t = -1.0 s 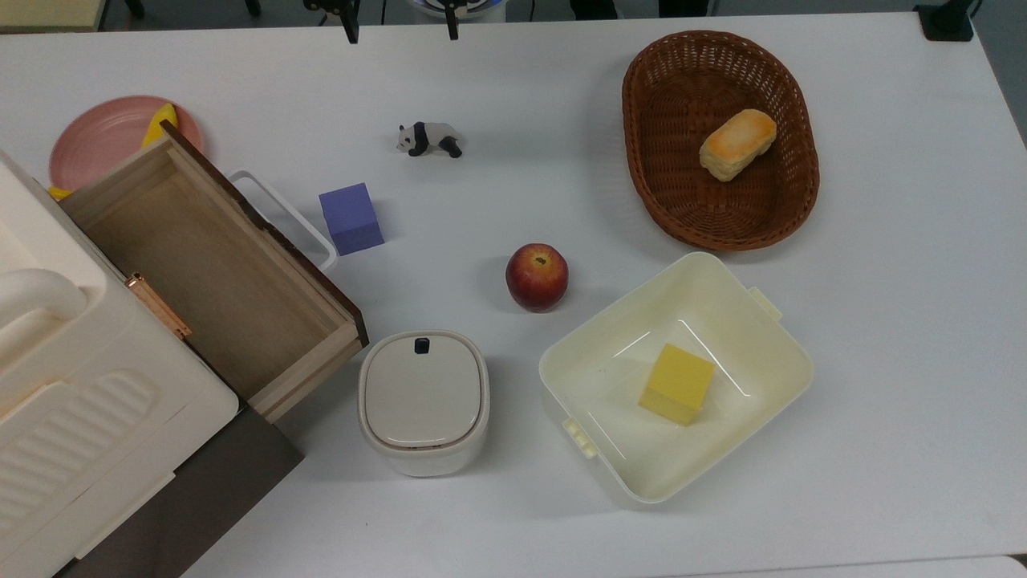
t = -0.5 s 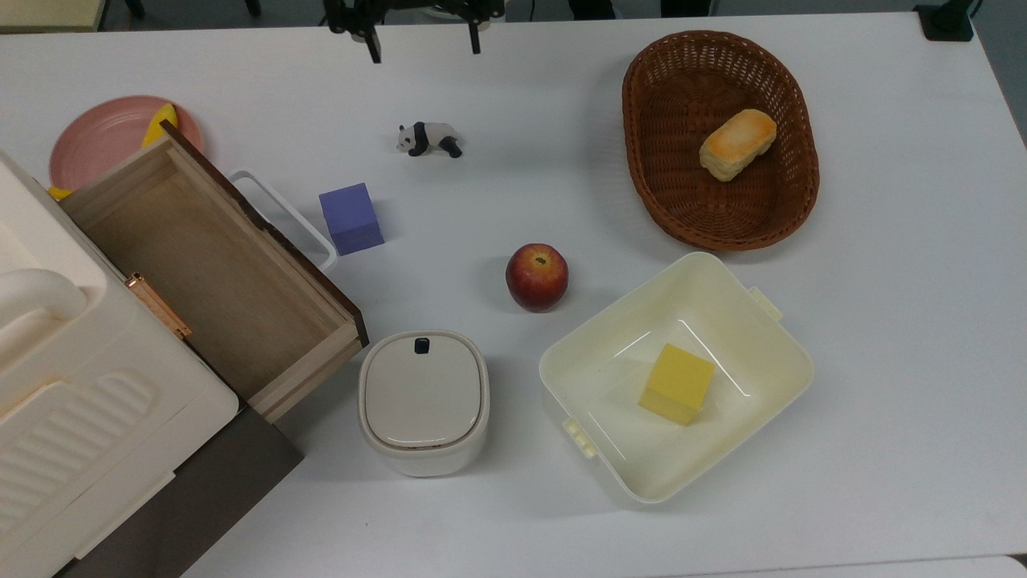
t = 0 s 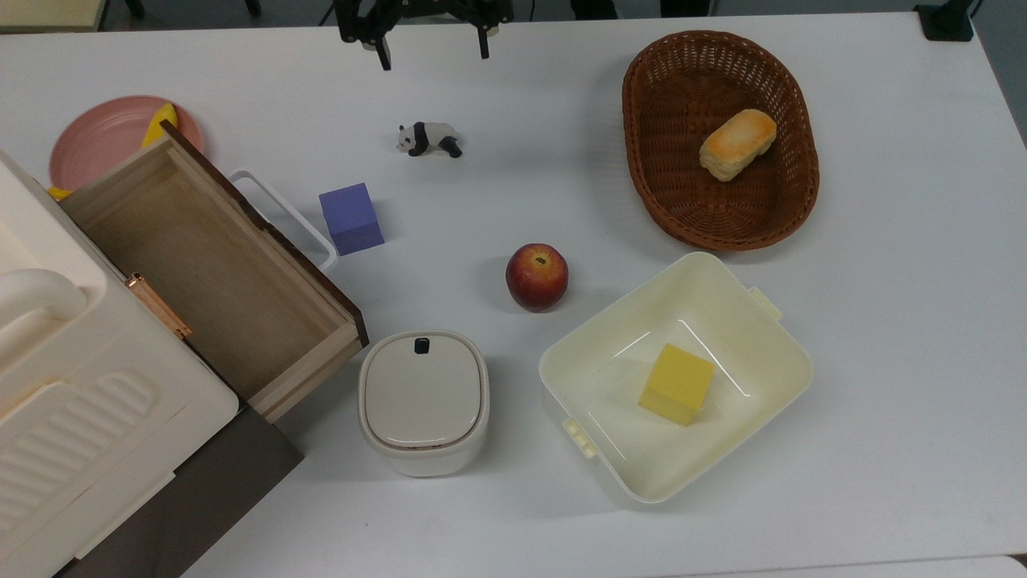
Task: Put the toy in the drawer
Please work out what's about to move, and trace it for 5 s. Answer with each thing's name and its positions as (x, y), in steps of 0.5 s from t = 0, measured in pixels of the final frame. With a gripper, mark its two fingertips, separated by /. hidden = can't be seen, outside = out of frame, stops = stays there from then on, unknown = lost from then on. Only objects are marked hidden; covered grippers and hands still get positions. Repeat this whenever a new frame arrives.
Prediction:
gripper: (389, 61)/(478, 50) (351, 28)/(438, 22) (366, 41)/outside (411, 114)/(428, 55) (430, 124)/(438, 65) (434, 124)/(443, 66) (438, 124)/(445, 68) (421, 141)/(431, 87) (420, 156)/(430, 103) (419, 150)/(424, 118) (416, 149)/(419, 126)

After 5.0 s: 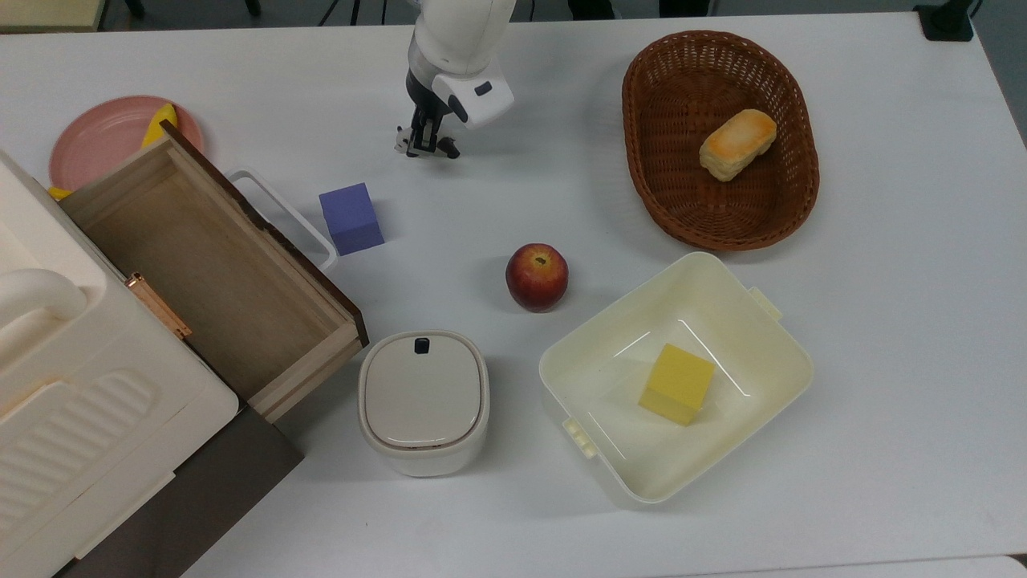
toy panda: (427, 141) (428, 148) (445, 167) (423, 191) (342, 190) (231, 183) (205, 236) (222, 281) stops
gripper: (416, 149)/(419, 126) (414, 155)/(421, 133) (431, 172)/(450, 155) (401, 192)/(434, 181) (326, 187)/(364, 182) (221, 178)/(259, 178) (190, 226)/(226, 228) (183, 227)/(234, 230) (178, 219)/(249, 224) (310, 106)/(403, 103) (422, 75)/(511, 78)

